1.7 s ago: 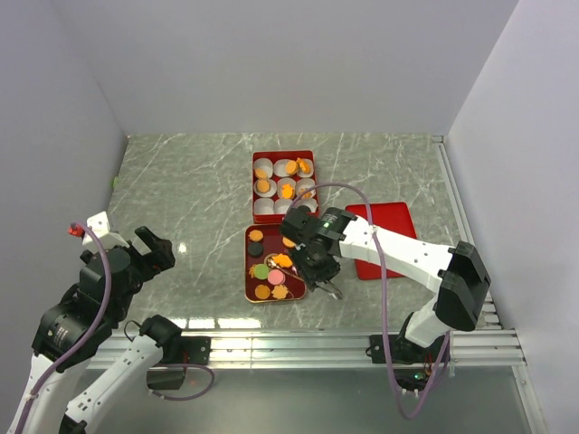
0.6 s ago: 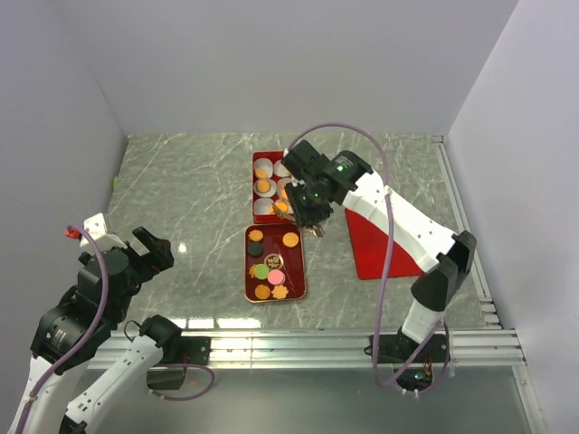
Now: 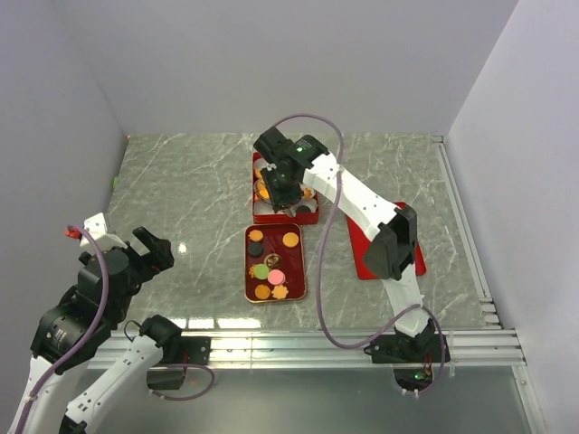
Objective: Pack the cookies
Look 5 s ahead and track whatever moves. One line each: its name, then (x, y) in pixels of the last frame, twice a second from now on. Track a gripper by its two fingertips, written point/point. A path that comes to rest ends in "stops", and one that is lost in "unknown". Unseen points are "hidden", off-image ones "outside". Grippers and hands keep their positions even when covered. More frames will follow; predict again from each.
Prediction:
metal tongs: (277, 200) (277, 202) (274, 198) (225, 207) (206, 223) (203, 233) stops
robot's right gripper: (277, 210)/(285, 208) (275, 213)/(289, 209) (274, 202)/(287, 199) (224, 215)/(234, 213) (207, 239)/(218, 238) (203, 245)/(221, 243) (214, 236)/(234, 232) (338, 204)/(358, 206) (345, 231)/(358, 233) (347, 242)/(354, 243) (352, 241)/(352, 241)

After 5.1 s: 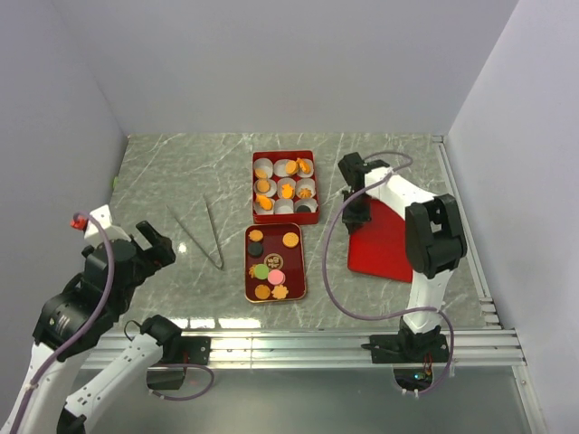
red square lid: (384, 239) (344, 154) (301, 127) (265, 116) (236, 107) (220, 109) (215, 113) (221, 125) (230, 143) (268, 145) (273, 169)
robot's left gripper: (134, 254)/(168, 239) (155, 204)/(188, 189) (175, 155)/(198, 137) (201, 145)/(195, 131) (207, 142)/(196, 134) (210, 141)/(195, 134) (187, 123)/(185, 122) (197, 133)/(195, 132) (200, 144)/(197, 137) (196, 166)/(200, 149) (202, 174)/(210, 156)
robot's right gripper: (351, 232)/(351, 232) (320, 146)/(320, 146) (301, 113)/(301, 113) (279, 95)/(279, 95) (253, 89)/(253, 89) (237, 93)/(237, 93) (259, 95)/(249, 98) (255, 154)/(248, 163) (259, 165)/(258, 167) (284, 159)/(284, 160) (287, 175)/(288, 177)

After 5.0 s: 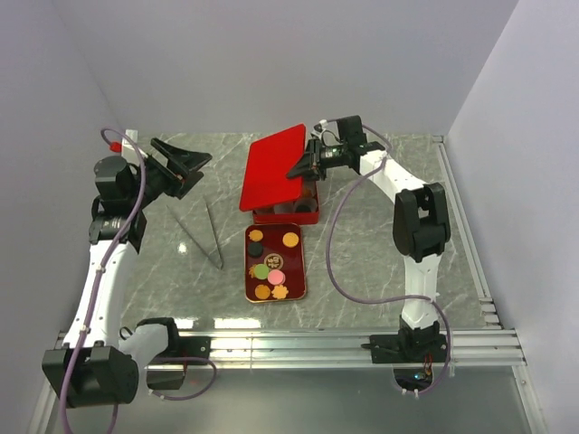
red square lid: (273, 169) (273, 172) (276, 173) (286, 177) (292, 181) (296, 185) (308, 187) (312, 187) (312, 187) (312, 187) (297, 187)
red cookie box with paper cups: (285, 187) (285, 187) (286, 188) (289, 189) (292, 192) (295, 193) (308, 194) (312, 194) (312, 194) (312, 194) (297, 194)
robot's left gripper: (201, 174)/(209, 156) (213, 182)/(223, 164) (235, 174)/(246, 158) (241, 178)/(254, 164) (257, 183)/(272, 171) (264, 186)/(279, 175) (265, 184)/(280, 174) (266, 184)/(282, 174) (268, 183)/(283, 173) (278, 180)/(294, 172) (268, 183)/(286, 175)
robot's right gripper: (287, 177)/(288, 178) (288, 173)/(289, 174) (292, 179)/(293, 181) (306, 182)/(307, 184) (308, 191)/(309, 192) (312, 198)/(319, 205) (319, 195)/(336, 206) (335, 199)/(356, 208) (366, 189)/(371, 196) (349, 194)/(349, 194) (330, 194)/(330, 194)

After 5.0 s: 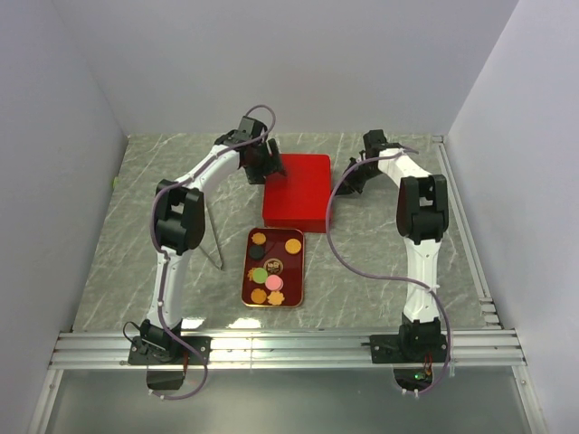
dark red tray of assorted cookies: (273, 267) (273, 269) (274, 274) stops
robot's left gripper: (268, 183)/(286, 175) (263, 186)/(285, 178) (260, 188)/(285, 179) (258, 182)/(286, 176) (254, 193)/(281, 187) (252, 192)/(279, 186) (217, 168)/(245, 157) (151, 211)/(180, 192) (135, 255)/(158, 233) (143, 229)/(167, 210) (153, 214)/(182, 203)
robot's right gripper: (330, 194)/(330, 194) (324, 193)/(324, 193) (321, 193)/(321, 193) (319, 193)/(319, 193) (317, 193)/(317, 193) (318, 192)/(318, 193) (333, 167)/(337, 170) (325, 164)/(334, 167) (338, 191)/(356, 191) (352, 205)/(378, 199) (324, 209)/(347, 199)

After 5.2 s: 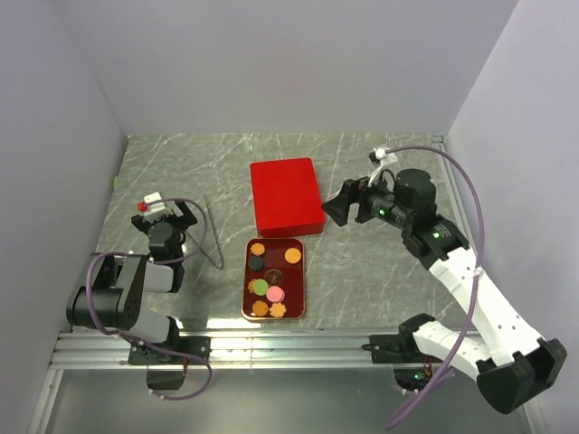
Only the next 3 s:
robot's right gripper: (323, 204)/(347, 195) (367, 203)/(398, 198) (378, 228)/(408, 227) (377, 217)/(405, 218) (377, 207)/(405, 207) stops

